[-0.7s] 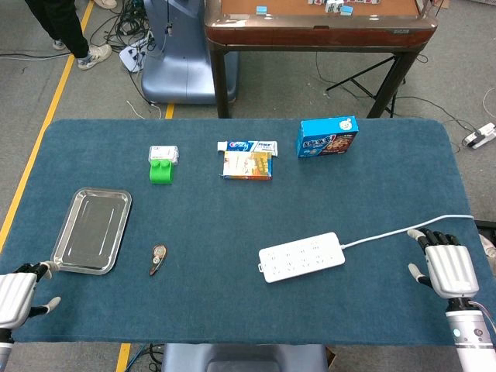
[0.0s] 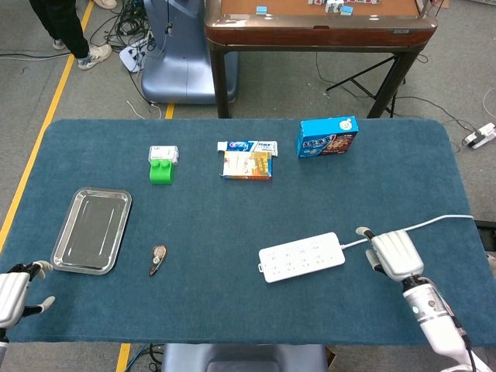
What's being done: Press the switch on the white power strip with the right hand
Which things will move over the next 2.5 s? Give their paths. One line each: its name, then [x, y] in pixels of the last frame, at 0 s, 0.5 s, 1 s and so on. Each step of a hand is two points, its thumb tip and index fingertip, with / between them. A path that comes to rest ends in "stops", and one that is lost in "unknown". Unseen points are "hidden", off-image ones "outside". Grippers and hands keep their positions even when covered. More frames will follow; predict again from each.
right robot hand: [368, 252]/[357, 232] [343, 260]/[328, 239] [341, 266]/[326, 245] [342, 268]/[327, 248] [343, 267]/[329, 246] [350, 261]/[336, 236]

